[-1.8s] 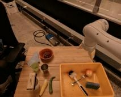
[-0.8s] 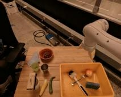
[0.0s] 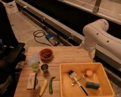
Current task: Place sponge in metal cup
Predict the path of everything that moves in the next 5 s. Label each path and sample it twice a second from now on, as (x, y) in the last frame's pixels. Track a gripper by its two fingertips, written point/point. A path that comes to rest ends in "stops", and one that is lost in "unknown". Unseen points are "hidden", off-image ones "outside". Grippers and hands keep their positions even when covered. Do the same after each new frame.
blue-green sponge: (93, 85) (93, 85) (93, 85) (93, 85) (93, 85) (93, 85) (93, 85) (93, 85) (92, 85) (92, 82) (93, 72)
robot's right gripper: (91, 60)/(77, 51) (92, 63)/(79, 53) (94, 76)/(82, 64) (93, 74)/(80, 63) (95, 77)/(83, 66) (99, 85)/(89, 71) (99, 89)/(90, 75) (98, 92)/(89, 77) (95, 91)/(89, 81) (93, 84)/(92, 82) (94, 74)/(94, 73)

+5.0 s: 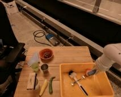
blue-green sponge: (93, 72) (86, 55) (80, 52) (76, 50) (70, 51) (60, 55) (54, 59) (54, 59) (49, 59) (43, 61) (41, 62)
robot's right gripper: (94, 74)/(94, 73) (87, 56)/(87, 55) (79, 53)/(78, 52) (79, 52)/(78, 52) (72, 51)/(71, 51) (61, 56)/(60, 56) (56, 59)/(55, 59) (56, 59)/(55, 59) (51, 59)/(50, 59) (44, 61)/(43, 60) (43, 62)/(43, 62)

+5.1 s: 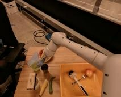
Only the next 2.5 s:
blue-green sponge: (41, 62) (42, 63) (42, 64) (43, 65) (44, 66) (45, 66)
robot's right gripper: (43, 62)/(43, 62) (44, 63)/(44, 63) (44, 64)/(43, 63) (47, 68)/(40, 63) (50, 69)/(41, 63) (50, 68)/(41, 62)

